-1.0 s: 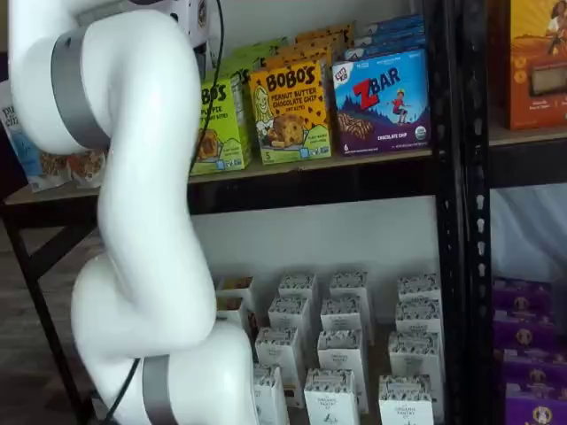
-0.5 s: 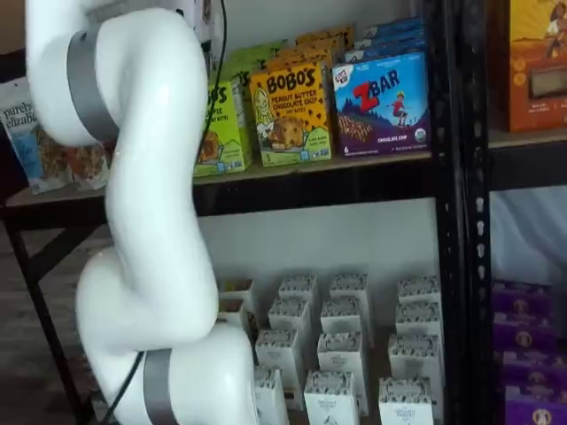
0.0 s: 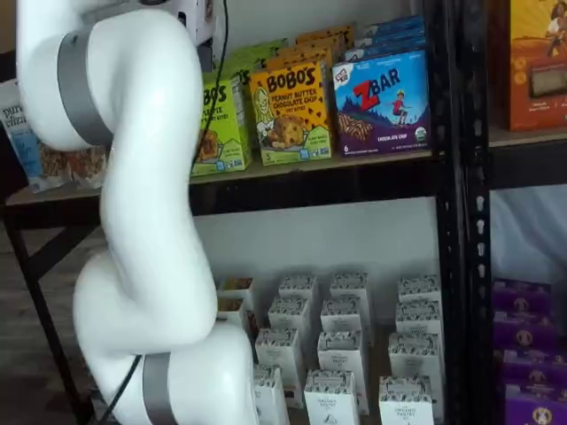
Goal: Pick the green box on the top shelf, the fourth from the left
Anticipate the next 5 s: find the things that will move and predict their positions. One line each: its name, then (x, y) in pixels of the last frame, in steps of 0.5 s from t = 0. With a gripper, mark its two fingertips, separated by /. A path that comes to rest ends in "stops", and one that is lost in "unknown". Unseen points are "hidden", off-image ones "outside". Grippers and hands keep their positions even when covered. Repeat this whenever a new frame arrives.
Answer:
robot gripper: (193, 97)/(212, 97) (196, 93)/(215, 93) (204, 94)/(221, 94) (213, 95)/(230, 95) (217, 97)/(234, 97) (218, 101)/(235, 100) (218, 105)/(235, 104) (218, 109)/(234, 107) (218, 111)/(234, 108) stops

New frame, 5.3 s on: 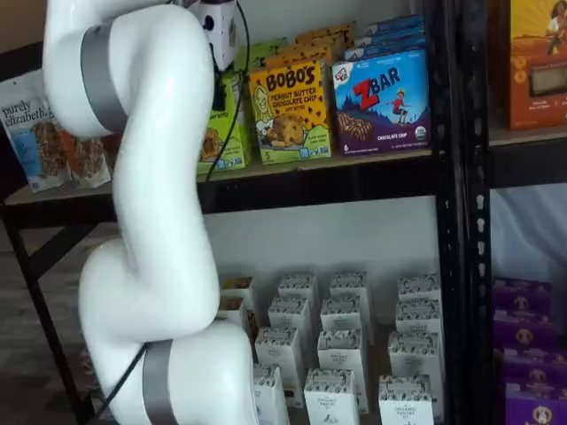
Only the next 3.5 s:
green Bobo's apple pie box: (215, 124) (216, 122) (217, 121) (214, 120) (209, 121) (206, 124) (203, 127) (201, 129)
robot gripper: (218, 111)/(228, 108) (219, 109)/(228, 107) (220, 108)/(229, 105) (215, 107)/(225, 104) (210, 107)/(220, 104) (207, 108)/(217, 105) (204, 109)/(215, 107) (202, 111)/(213, 108)

